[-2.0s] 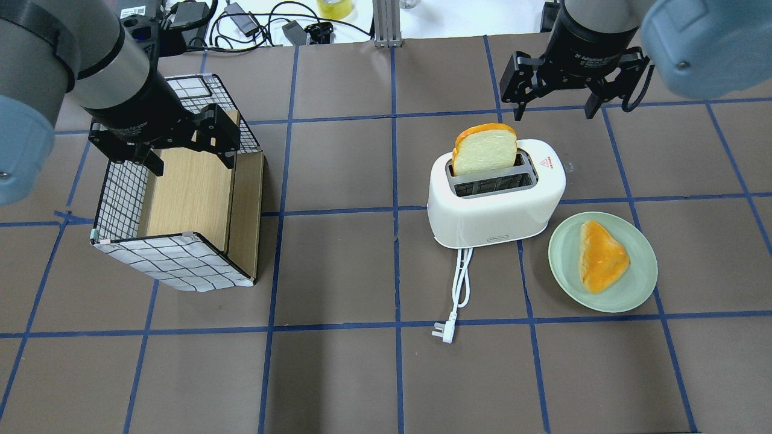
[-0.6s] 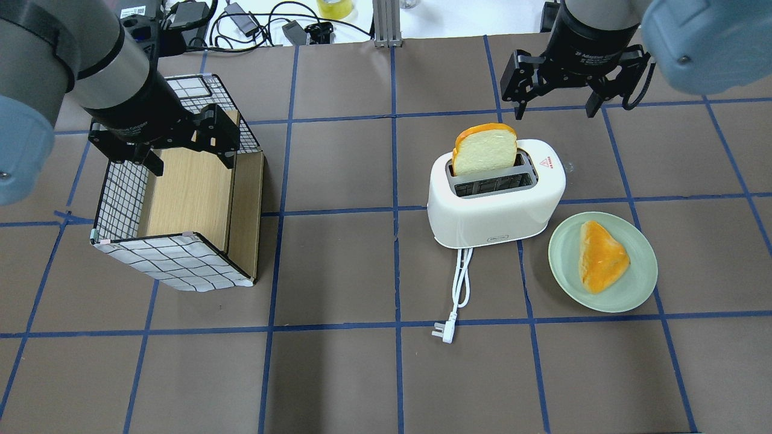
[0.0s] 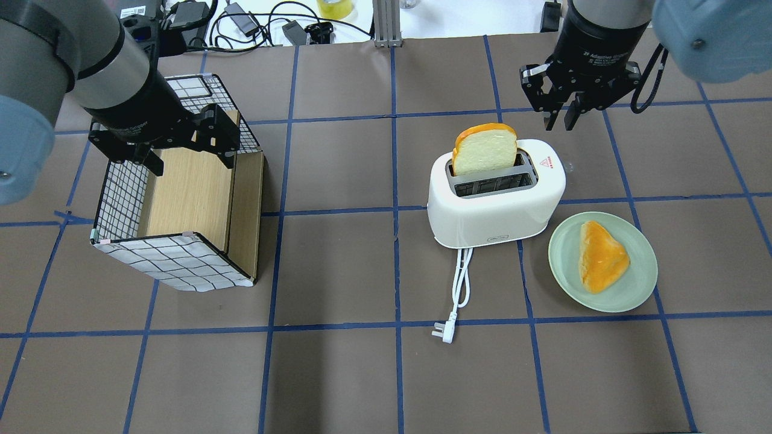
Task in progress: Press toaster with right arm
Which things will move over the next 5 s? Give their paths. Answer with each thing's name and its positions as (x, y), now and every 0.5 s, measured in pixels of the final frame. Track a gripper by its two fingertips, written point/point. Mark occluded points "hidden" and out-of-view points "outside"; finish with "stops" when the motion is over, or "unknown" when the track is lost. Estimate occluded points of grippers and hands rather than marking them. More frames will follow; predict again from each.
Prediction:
robot's right gripper: (547, 126)/(569, 126) (578, 116)/(578, 116) (583, 120)/(583, 120) (568, 135)/(568, 135) (570, 139)/(570, 139) (577, 158)/(577, 159) (574, 164)/(574, 164) (572, 164)/(572, 164) (567, 161)/(567, 161) stops

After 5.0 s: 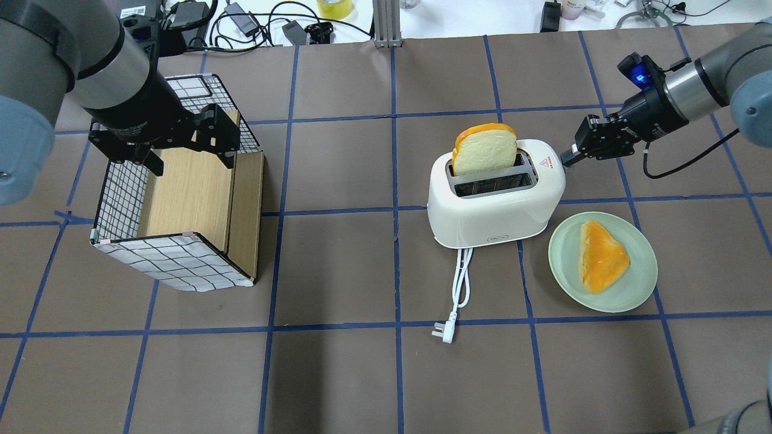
slice of white bread: (485, 153) (485, 153) (485, 158) (484, 167) (484, 172) (485, 172) (487, 154) stops
robot's right gripper: (564, 160)/(565, 160) (565, 161)/(565, 162) (563, 165)/(563, 165) (560, 171)/(560, 171) (556, 179)/(556, 179) (558, 176)/(558, 176) (570, 168)/(570, 168) (601, 142)/(601, 142) (629, 119)/(629, 119) (567, 125)/(567, 125) (563, 108)/(564, 108)

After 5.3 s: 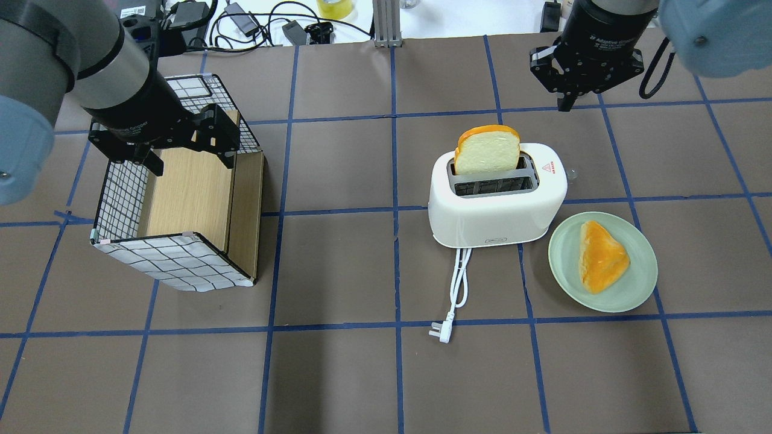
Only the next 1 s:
robot's right gripper: (563, 107)/(563, 107) (554, 104)/(555, 104) (541, 100)/(568, 102)

